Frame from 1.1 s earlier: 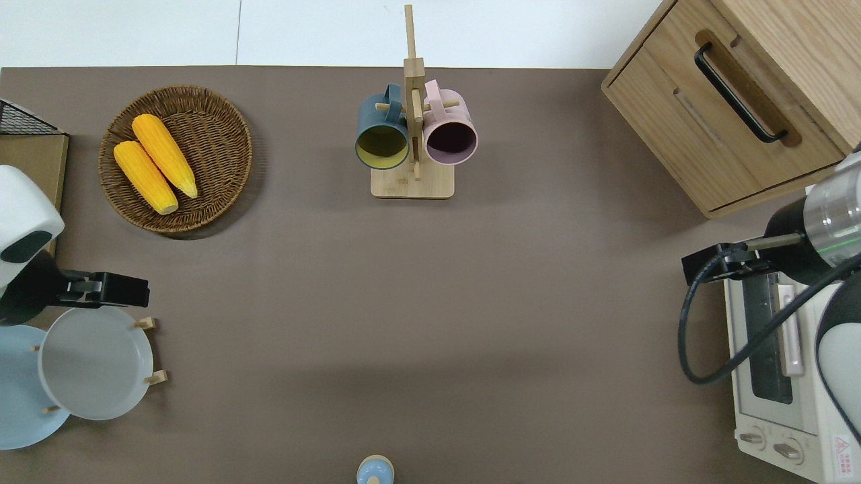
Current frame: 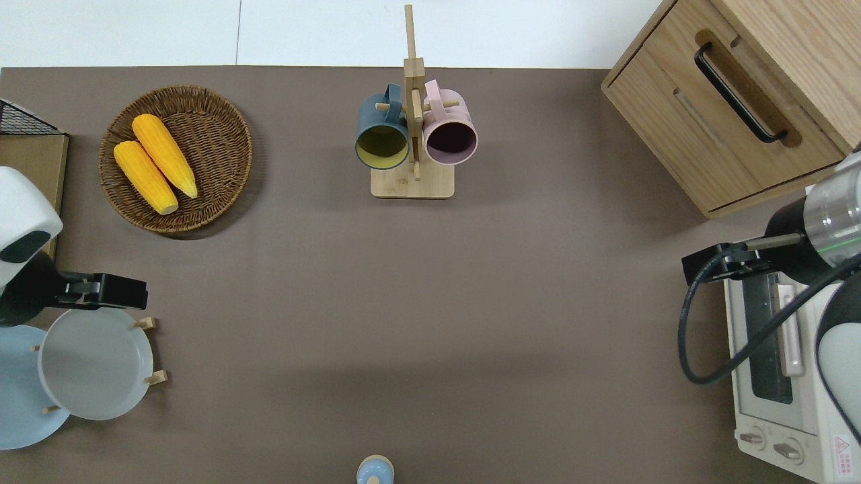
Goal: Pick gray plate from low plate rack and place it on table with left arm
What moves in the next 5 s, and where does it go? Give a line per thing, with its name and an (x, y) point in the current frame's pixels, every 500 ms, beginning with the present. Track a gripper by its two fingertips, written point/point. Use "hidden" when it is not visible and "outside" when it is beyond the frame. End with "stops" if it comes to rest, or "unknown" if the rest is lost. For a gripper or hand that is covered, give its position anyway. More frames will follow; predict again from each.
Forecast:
left gripper: (145, 289)/(145, 298) (146, 303)/(146, 314) (148, 333)/(148, 343) (120, 335)/(119, 344) (91, 337)/(90, 346) (74, 342)/(73, 350) (86, 349)/(84, 357) (87, 354)/(83, 363) (83, 356)/(79, 365) (82, 356)/(79, 363) (74, 354)/(71, 361)

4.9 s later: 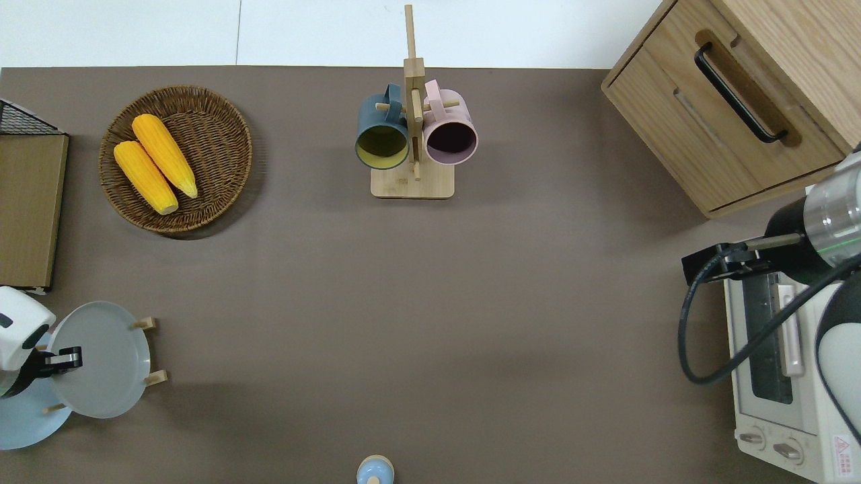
gray plate: (98, 359) (79, 360) (95, 351) (160, 340) (225, 329) (259, 331) (266, 333) (269, 337) (281, 337) (289, 337) (289, 337)
left gripper: (81, 355)/(78, 362) (56, 352)/(55, 359) (55, 348)/(54, 355) (120, 338)/(119, 344) (185, 328)/(184, 332) (224, 329)/(222, 333) (231, 331)/(229, 335) (235, 333)/(233, 337) (235, 330)/(235, 335) (232, 326)/(233, 332) (190, 301)/(196, 309)

